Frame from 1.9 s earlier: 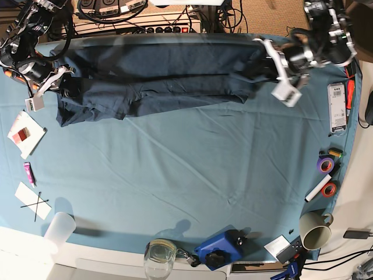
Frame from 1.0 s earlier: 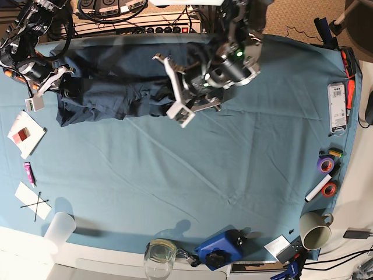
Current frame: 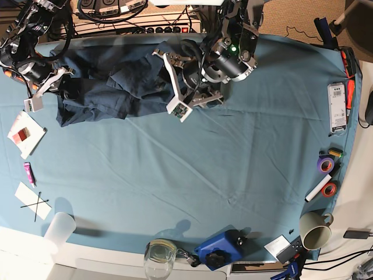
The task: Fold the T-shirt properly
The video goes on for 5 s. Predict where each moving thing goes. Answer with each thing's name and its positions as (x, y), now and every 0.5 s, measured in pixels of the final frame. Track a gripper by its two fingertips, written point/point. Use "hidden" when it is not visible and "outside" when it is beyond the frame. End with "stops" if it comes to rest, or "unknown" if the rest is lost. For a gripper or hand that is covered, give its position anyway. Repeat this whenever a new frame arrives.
robot's left gripper: (172, 99)/(156, 88) (188, 91)/(172, 81) (163, 57)/(152, 47) (153, 69)/(142, 58) (165, 74)/(153, 64) (173, 79)/(160, 69) stops
robot's right gripper: (80, 91)/(76, 92) (80, 91)/(76, 92) (80, 92)/(76, 93) (80, 92)/(76, 93) (98, 84)/(95, 85) (129, 67)/(126, 70) (138, 66)/(137, 67) (117, 89)/(117, 89) (118, 77)/(113, 79) (132, 60)/(127, 63) (145, 52)/(140, 56)

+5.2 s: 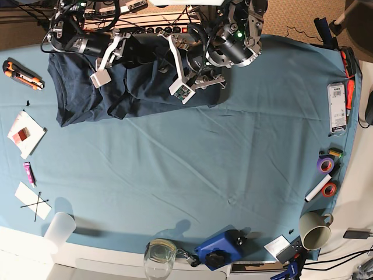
robot's left gripper: (172, 80)/(159, 70) (172, 80)/(159, 70) (172, 80)/(159, 70) (173, 79)/(160, 69) (182, 72)/(170, 63) (200, 74)/(187, 66) (206, 68)/(194, 60) (207, 56)/(193, 48) (198, 73)/(184, 65) stops
robot's right gripper: (155, 52)/(150, 56) (152, 58)/(147, 61) (146, 76)/(145, 76) (143, 81)/(143, 81) (126, 87)/(126, 87) (114, 87)/(114, 88) (110, 93)/(109, 93) (92, 94)/(90, 96) (44, 107)/(40, 108) (40, 95)/(29, 97) (55, 86)/(47, 85)

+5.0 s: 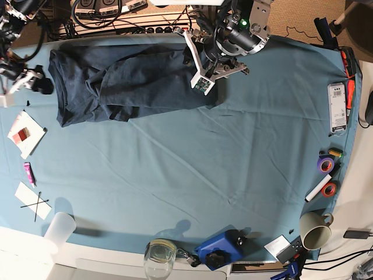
dark blue T-shirt: (135, 81) (136, 81) (137, 81) (128, 88) (126, 93) (135, 89) (150, 86) (156, 86) (156, 84) stops
robot's left gripper: (199, 72)/(185, 64) (199, 72)/(185, 64) (199, 72)/(185, 64) (199, 72)/(185, 64) (201, 70)/(187, 63) (224, 73)/(209, 67) (245, 68)/(229, 63) (244, 69)/(228, 64) (244, 70)/(228, 65) (244, 70)/(228, 65) (238, 77)/(222, 72)
robot's right gripper: (55, 86)/(47, 85) (77, 84)/(70, 82) (89, 81)/(88, 81) (67, 109)/(66, 109) (77, 119)/(75, 120) (107, 104)/(106, 104) (140, 93)/(139, 94) (167, 82)/(166, 83) (180, 79)/(176, 85) (142, 114)/(141, 115) (147, 112)/(146, 112)

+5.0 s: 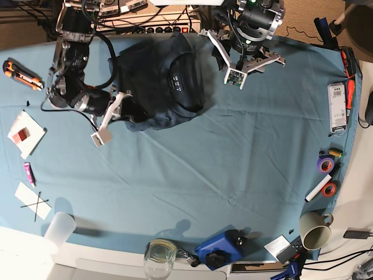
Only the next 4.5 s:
robot's left gripper: (238, 77)/(222, 72) (238, 79)/(221, 74) (247, 85)/(230, 79) (249, 82)/(238, 79) (264, 84)/(263, 83) (302, 55)/(301, 55) (299, 13)/(299, 13) outside outside outside
robot's right gripper: (146, 111)/(145, 111) (149, 111)/(149, 111) (146, 100)/(145, 100) (140, 80)/(139, 80) (117, 89)/(117, 89) (112, 33)/(112, 34) outside outside outside (135, 6)/(134, 6)

